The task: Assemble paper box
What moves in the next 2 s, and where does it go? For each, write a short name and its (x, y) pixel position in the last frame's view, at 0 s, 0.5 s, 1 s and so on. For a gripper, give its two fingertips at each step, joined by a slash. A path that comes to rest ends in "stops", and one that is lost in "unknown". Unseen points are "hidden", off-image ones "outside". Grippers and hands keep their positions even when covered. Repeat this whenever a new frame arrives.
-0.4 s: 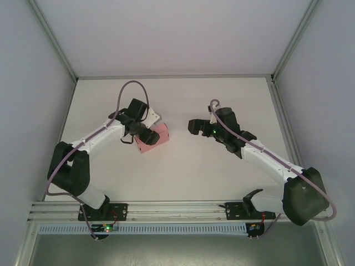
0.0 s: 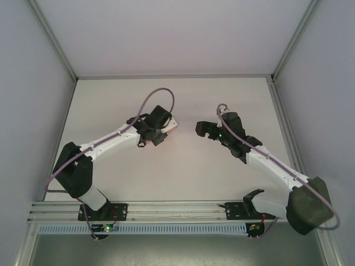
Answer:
pink paper box: (160, 134) (172, 136) stops
robot's left gripper: (159, 128)/(162, 133) (172, 125)/(178, 139) (106, 107)/(128, 108) (92, 136)/(111, 130) (103, 125)/(122, 123)
robot's right gripper: (198, 124)/(215, 126) (229, 125)/(246, 132) (228, 123)/(248, 129) (230, 125)/(250, 125) (232, 119)/(251, 119)

